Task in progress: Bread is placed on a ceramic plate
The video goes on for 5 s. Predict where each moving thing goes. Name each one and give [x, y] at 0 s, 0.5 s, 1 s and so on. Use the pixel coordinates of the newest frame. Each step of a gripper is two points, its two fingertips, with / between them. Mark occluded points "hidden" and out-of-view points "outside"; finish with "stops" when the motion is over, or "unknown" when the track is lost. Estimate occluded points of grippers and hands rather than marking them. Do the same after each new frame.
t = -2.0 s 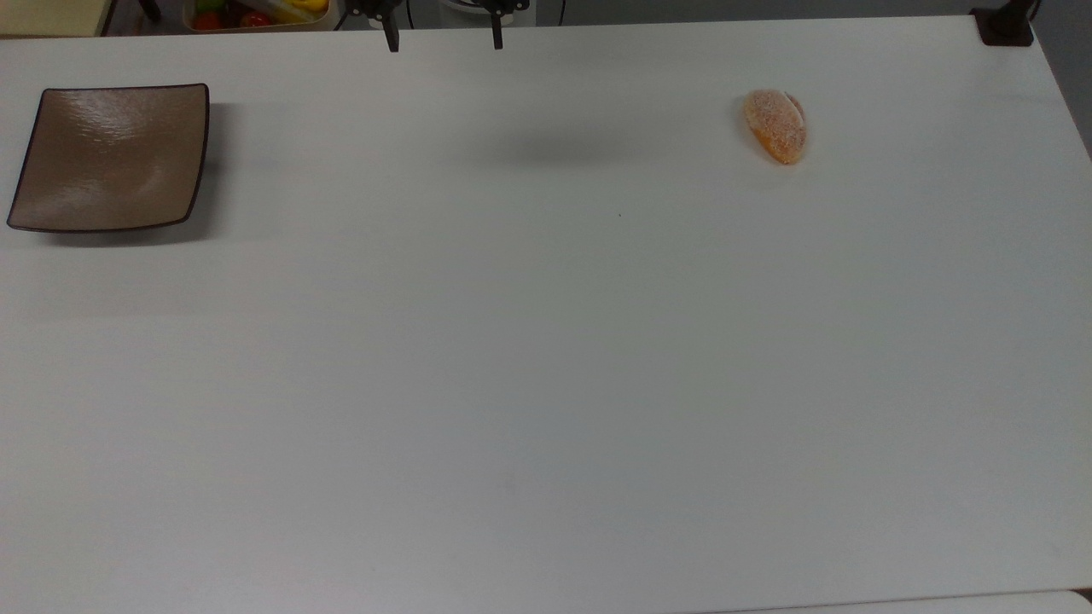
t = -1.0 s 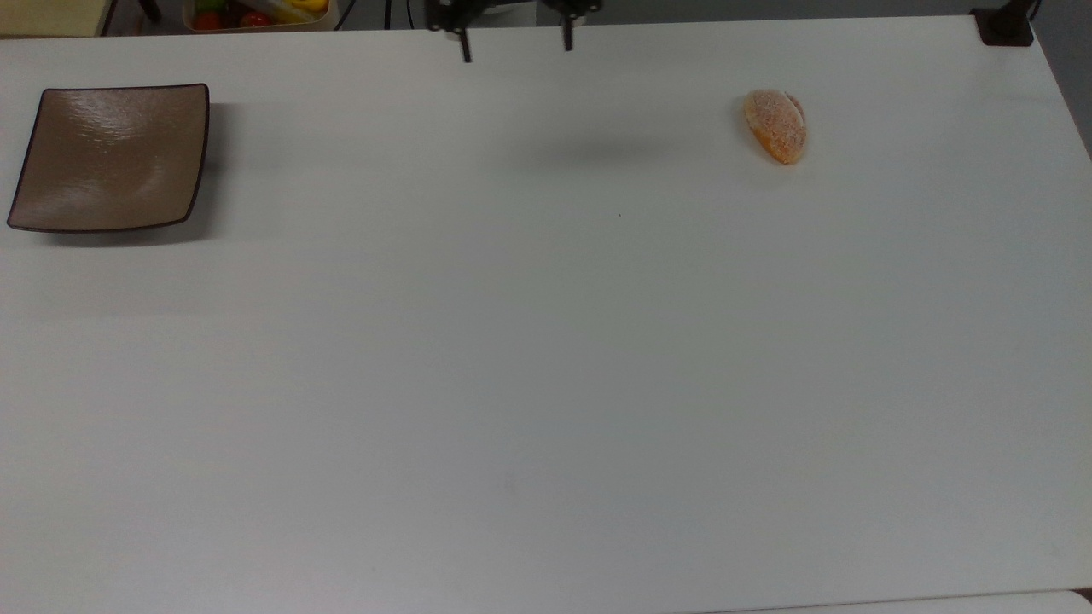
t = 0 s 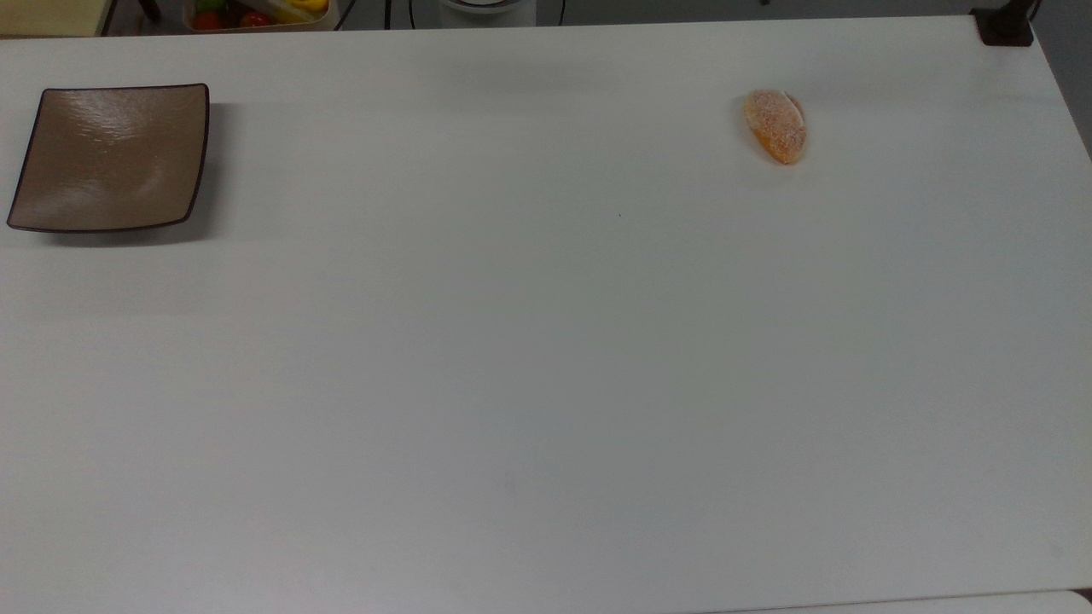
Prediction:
bread roll: [775, 126] [775, 126] [775, 126] [775, 126] [775, 127] [775, 130] [772, 137] [749, 138] [683, 109] [576, 85] [437, 78]
gripper: outside [785, 42]/[852, 17] [764, 84]/[823, 62] [754, 115]/[811, 96] [748, 123]/[801, 104] [759, 124]/[784, 116] [762, 130]/[777, 125] [741, 134]/[759, 131] [669, 101]/[690, 100] [563, 66]/[586, 65] [429, 73]/[454, 72]

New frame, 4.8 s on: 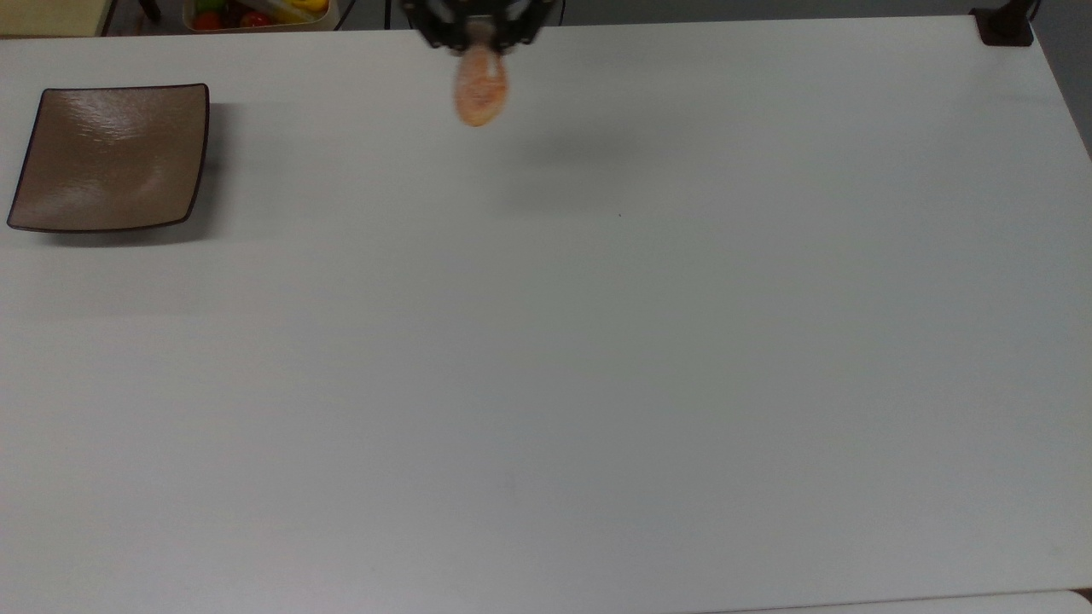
bread roll: [481, 80] [342, 74] [217, 107] [150, 141] [130, 167] [124, 175] [133, 174] stops
gripper: [472, 72]/[496, 71] [323, 66]/[349, 64] [210, 98]/[235, 95] [136, 131]/[159, 128] [128, 158]/[151, 155] [107, 165]/[148, 160] [93, 164]/[162, 155] [70, 112]/[155, 105] [114, 15]/[208, 17] outside outside

